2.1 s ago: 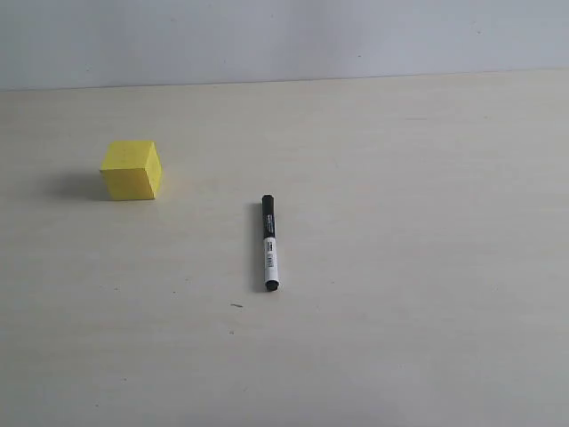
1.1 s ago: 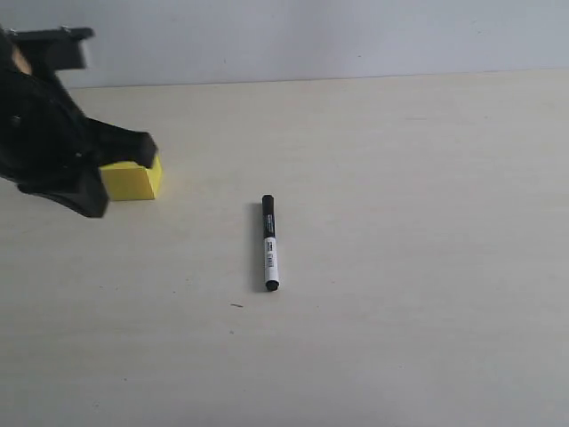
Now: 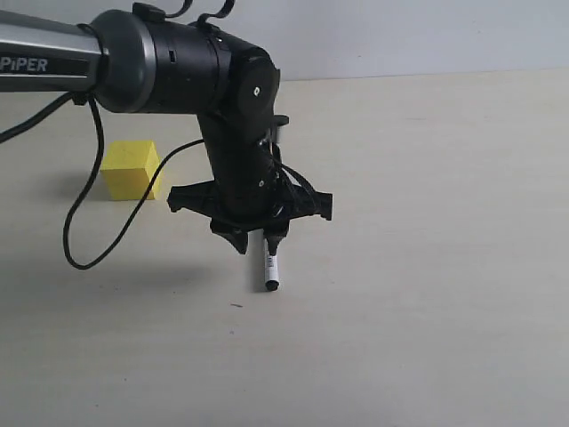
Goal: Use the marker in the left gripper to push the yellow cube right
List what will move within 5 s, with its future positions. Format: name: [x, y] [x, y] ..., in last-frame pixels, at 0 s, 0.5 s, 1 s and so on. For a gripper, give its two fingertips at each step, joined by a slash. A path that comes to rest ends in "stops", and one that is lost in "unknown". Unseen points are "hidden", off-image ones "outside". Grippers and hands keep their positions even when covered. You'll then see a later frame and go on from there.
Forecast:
yellow cube: [132, 170] [132, 170] [132, 170] [132, 170] [132, 170] [132, 170] [132, 170] [140, 170] [156, 171] [187, 170] [218, 168]
black and white marker: [270, 242] [270, 242] [270, 242] [257, 213] hidden hidden [1, 163] [26, 160] [67, 159] [105, 167] [140, 175]
robot's left gripper: [244, 250]/[276, 252] [255, 255]/[287, 256] [256, 258]/[288, 259] [240, 241]/[257, 247] outside outside outside outside [26, 158]/[23, 171] [51, 160]/[48, 174] [136, 169]/[131, 182]

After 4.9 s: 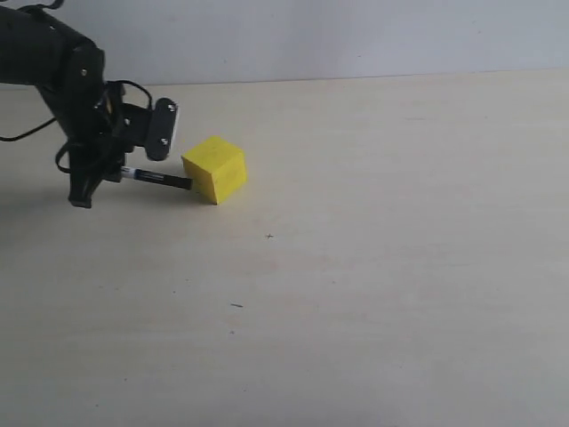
yellow cube: [214, 169] [224, 167] [233, 170] [248, 174] [254, 173] [267, 173] [268, 173] [272, 171] [277, 172] [278, 172] [317, 172]
black and white marker: [135, 174] [141, 169] [134, 166] [148, 176] [168, 175] [180, 175] [173, 171] [189, 177] [180, 178] [151, 170] [180, 166]
robot's left gripper: [112, 167]/[108, 180] [109, 171]/[105, 184] [150, 185]/[146, 198] [140, 163]/[138, 176] [138, 167]/[136, 180] [150, 174]/[148, 187] [176, 157]/[175, 170] [169, 173]/[167, 186] [171, 177]/[169, 190] [121, 169]/[121, 182] [231, 164]/[229, 178]

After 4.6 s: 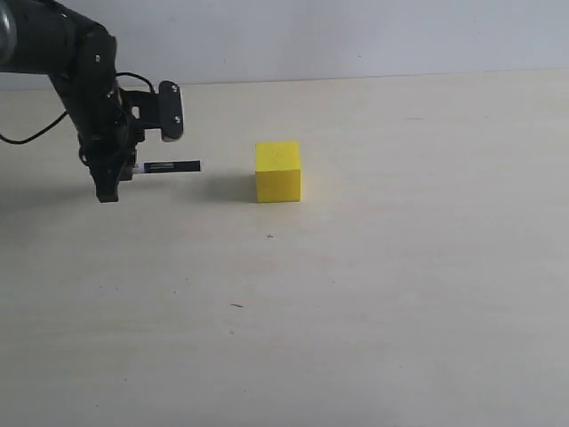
yellow cube: [278, 172] [327, 172] [368, 172] [398, 173] [423, 174] [433, 176] stops
black and white marker: [144, 168] [189, 166] [236, 167] [287, 175] [333, 181] [364, 185] [334, 171] [317, 161] [299, 151] [264, 183] [263, 187]
robot's left gripper: [127, 167]/[126, 180] [216, 163]/[215, 177] [244, 166]/[243, 179] [251, 178]/[251, 191] [292, 178]/[294, 192] [338, 182]/[340, 197] [312, 172]/[315, 185] [324, 176]/[328, 189] [276, 157]/[283, 169] [238, 201]/[248, 213] [249, 210]/[266, 214]

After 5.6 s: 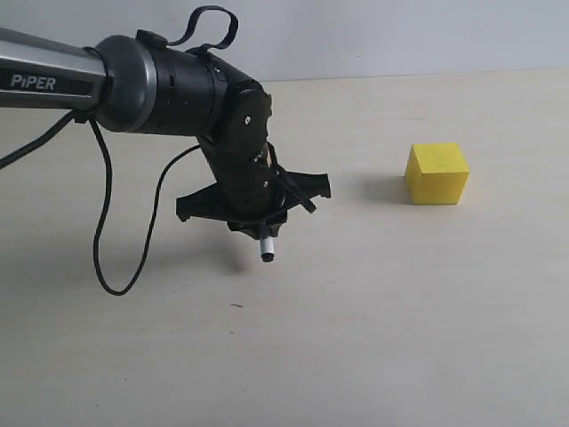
black and white marker: [267, 213] [263, 235] stops
robot's left gripper: [260, 234]/[277, 231] [260, 258]/[276, 256] [259, 259]/[281, 255] [254, 210]/[295, 211] [197, 132]/[197, 132] [142, 195]/[142, 196] [132, 182]/[132, 183] outside outside stops

